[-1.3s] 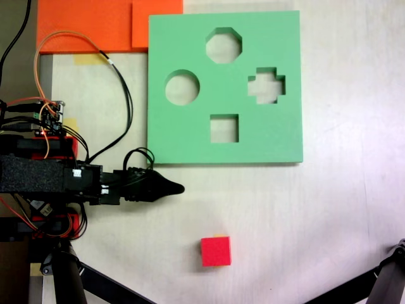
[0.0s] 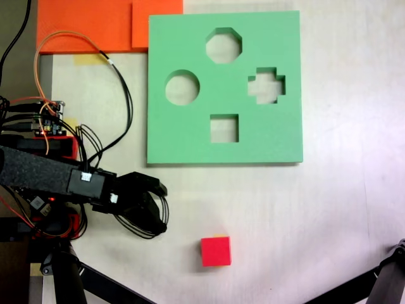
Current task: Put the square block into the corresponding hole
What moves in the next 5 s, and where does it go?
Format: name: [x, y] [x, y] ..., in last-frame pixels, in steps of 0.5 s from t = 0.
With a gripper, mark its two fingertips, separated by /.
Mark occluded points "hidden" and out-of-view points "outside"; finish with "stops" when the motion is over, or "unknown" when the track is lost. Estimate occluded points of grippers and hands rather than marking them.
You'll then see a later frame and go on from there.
red square block: [216, 251] [216, 251] [216, 251] [216, 251] [213, 246] [205, 227] [212, 163] [221, 134] [224, 126] stops
black robot gripper: [166, 194]/[165, 230] [185, 206]/[183, 250] [204, 219]/[201, 271] [218, 230]/[215, 282] [213, 231]/[211, 262] [206, 212]/[203, 243] [210, 147]/[209, 178] [219, 118]/[219, 149] [223, 110]/[222, 141] [224, 110]/[224, 151] [218, 121]/[221, 172]

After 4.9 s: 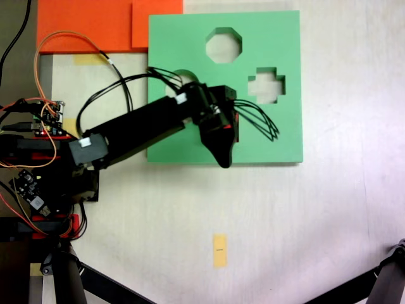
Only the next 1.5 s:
black robot gripper: [226, 112]/[226, 167] [185, 158]/[202, 189] [190, 184]/[193, 185] [183, 178]/[185, 178]

